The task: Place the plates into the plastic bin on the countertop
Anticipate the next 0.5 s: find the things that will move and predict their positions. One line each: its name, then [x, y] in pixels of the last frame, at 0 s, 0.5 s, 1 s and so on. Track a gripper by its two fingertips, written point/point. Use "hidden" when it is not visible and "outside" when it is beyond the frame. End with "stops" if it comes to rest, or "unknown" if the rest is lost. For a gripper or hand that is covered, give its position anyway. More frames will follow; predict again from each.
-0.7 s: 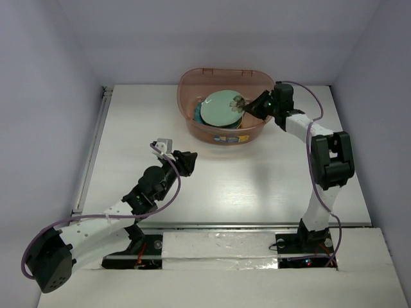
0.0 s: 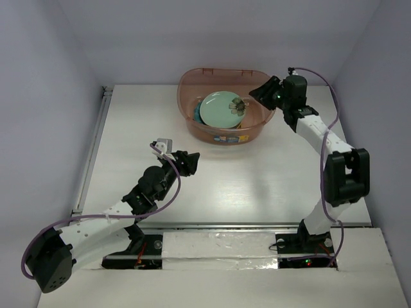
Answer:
robot's right gripper: [250, 93]/[254, 97] [283, 100]/[283, 100]

